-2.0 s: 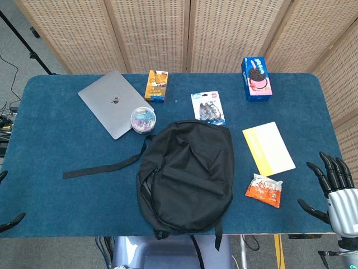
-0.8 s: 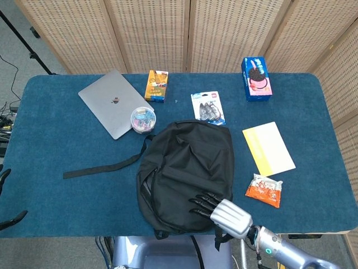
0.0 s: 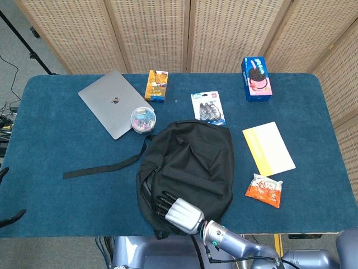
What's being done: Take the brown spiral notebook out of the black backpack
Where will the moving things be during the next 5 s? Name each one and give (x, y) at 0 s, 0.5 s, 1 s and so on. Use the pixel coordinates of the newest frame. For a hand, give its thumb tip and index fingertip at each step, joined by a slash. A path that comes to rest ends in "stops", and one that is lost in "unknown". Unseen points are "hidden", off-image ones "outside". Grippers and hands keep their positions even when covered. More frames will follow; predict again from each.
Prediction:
left robot hand: (26, 210)/(8, 168) (25, 209)/(7, 168) (32, 211)/(18, 168) (73, 214)/(81, 182) (111, 218)/(126, 199) (133, 221)/(149, 204) (150, 222)/(167, 205) (167, 215)/(180, 200) (176, 212)/(187, 195) (181, 210)/(193, 193) (184, 208)/(195, 193)
right robot hand: (177, 231)/(156, 212) (171, 223)/(158, 207) (169, 203)/(164, 194) (164, 185)/(160, 175) (164, 178)/(160, 170) (163, 177)/(159, 169) (162, 176)/(157, 168) (159, 179)/(155, 171) (159, 179)/(155, 171) (161, 177)/(157, 169) (163, 175)/(159, 167)

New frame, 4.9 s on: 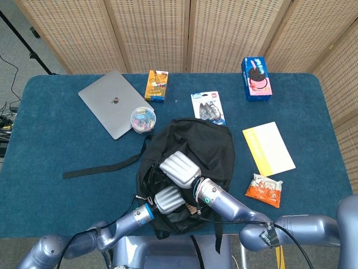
brown spiral notebook: (191, 187) (189, 184) (184, 183) (179, 183) (178, 188) (177, 192) (177, 202) (168, 202) (152, 188) (125, 165) (92, 151)
left robot hand: (185, 209)/(196, 193) (183, 206)/(194, 190) (180, 202)/(191, 189) (176, 201)/(188, 191) (172, 206)/(185, 198) (169, 209)/(181, 203) (162, 215)/(176, 207) (149, 215)/(161, 204) (133, 197)/(143, 189) (105, 170)/(115, 163) (73, 150)/(82, 146)
right robot hand: (163, 175)/(159, 168) (164, 173)/(161, 165) (176, 162)/(173, 153) (189, 156)/(186, 146) (194, 155)/(191, 144) (196, 153)/(194, 142) (201, 152)/(199, 141) (208, 152)/(205, 141) (213, 154)/(210, 142) (213, 160)/(211, 149) (216, 167)/(213, 156)

